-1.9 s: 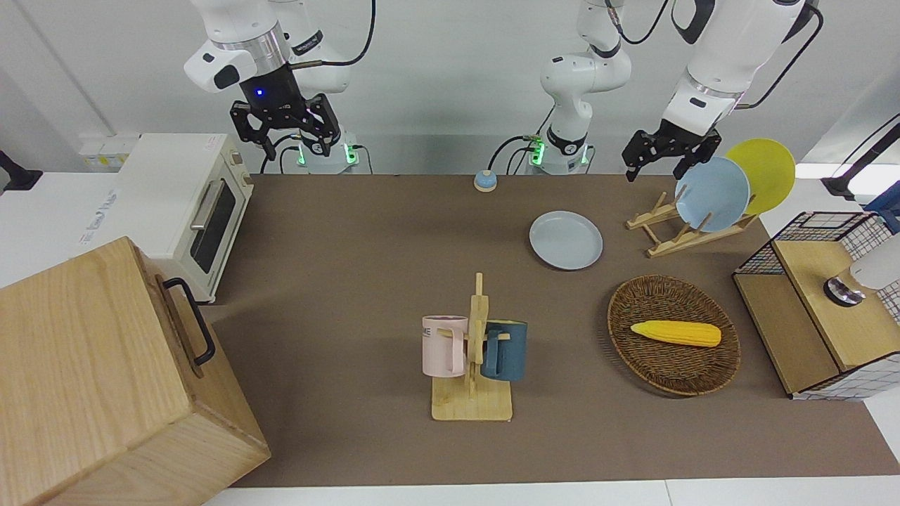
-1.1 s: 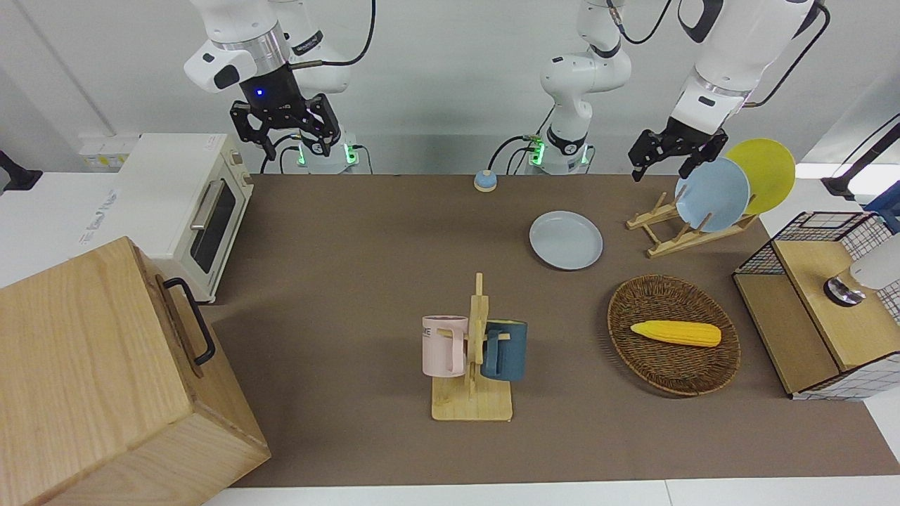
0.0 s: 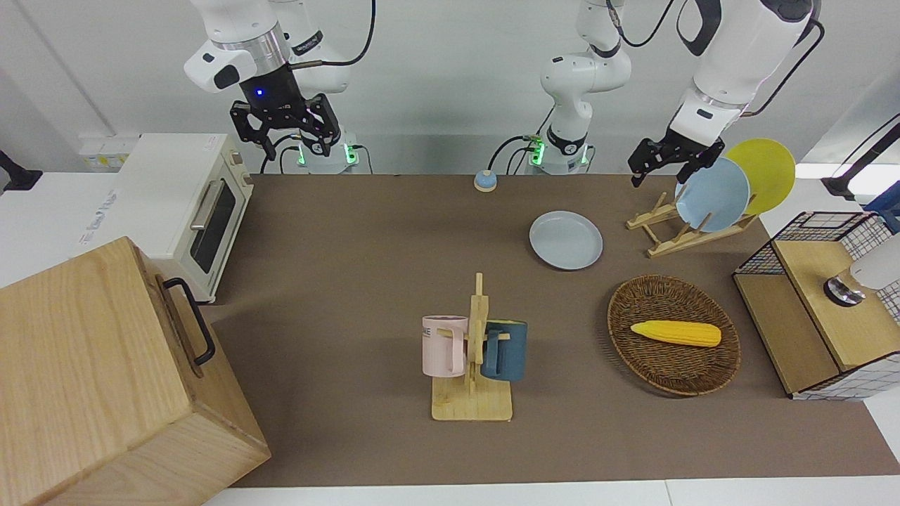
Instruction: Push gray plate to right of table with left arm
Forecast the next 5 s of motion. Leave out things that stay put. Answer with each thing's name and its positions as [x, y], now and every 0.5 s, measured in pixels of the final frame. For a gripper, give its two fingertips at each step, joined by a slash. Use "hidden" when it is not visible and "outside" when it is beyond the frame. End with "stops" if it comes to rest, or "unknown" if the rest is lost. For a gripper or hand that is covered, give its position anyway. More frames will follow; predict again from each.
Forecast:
gray plate: [565, 240] [565, 240] [565, 240] [565, 240] [565, 240] [565, 240] [565, 241] [567, 245] [567, 245] [552, 245] [523, 242]
robot's left gripper: [635, 184]/[677, 181] [611, 202]/[649, 199] [601, 207]/[636, 204] [595, 223]/[627, 219] [588, 241]/[618, 238] [590, 242]/[612, 239] [594, 241]/[602, 240] [597, 241]/[598, 240] [597, 240]/[598, 240] [583, 240]/[584, 240] [554, 237]/[555, 237]

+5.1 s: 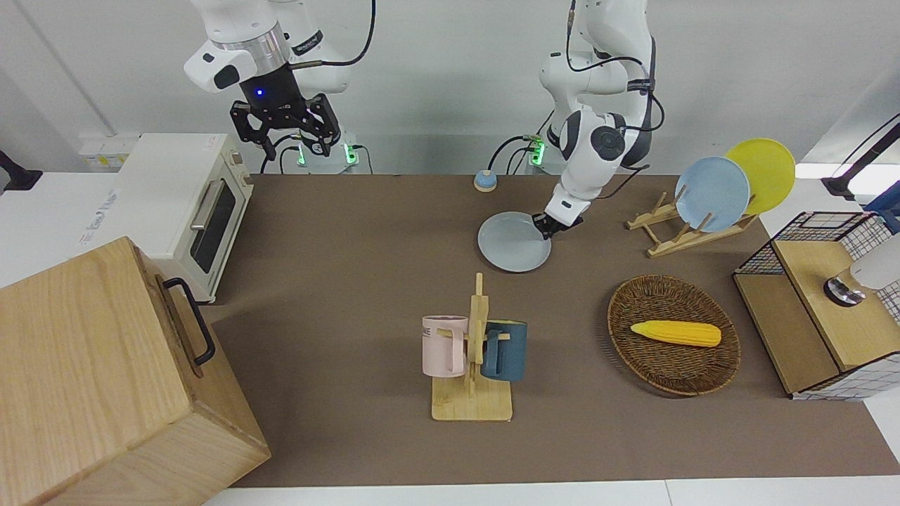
gray plate: [515, 242] [486, 240] [463, 242] [440, 242] [419, 242] [408, 243] stops
robot's left gripper: [546, 236]/[546, 236] [518, 233]/[519, 233] [492, 233]/[493, 233] [471, 234]/[472, 234] [451, 233]/[452, 232] [440, 233]/[441, 233] [437, 233]/[438, 233] [430, 233]/[447, 231] [432, 231]/[463, 228] [463, 237]/[497, 235] [512, 240]/[547, 239]

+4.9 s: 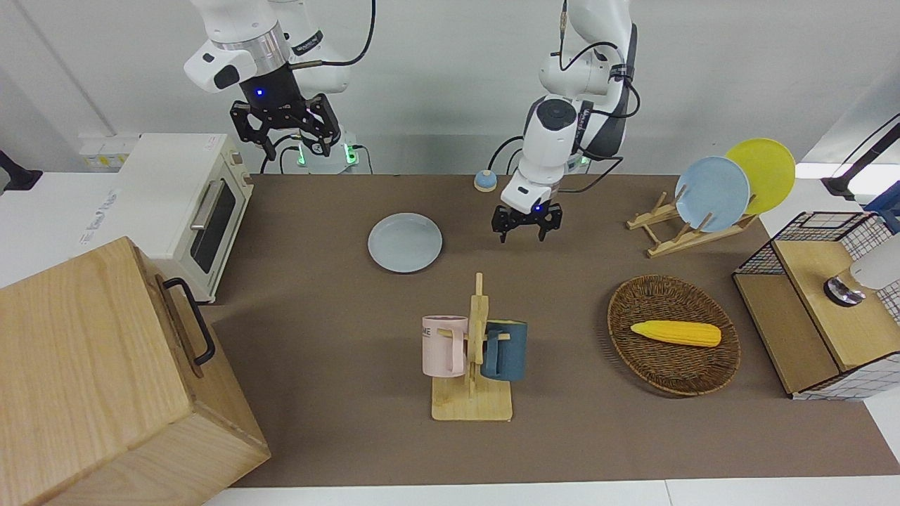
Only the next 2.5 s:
robot's left gripper: [504, 240]/[539, 238] [556, 244]/[592, 243] [604, 221]/[645, 220] [629, 190]/[672, 188] [640, 149]/[686, 147] [637, 147]/[684, 145]

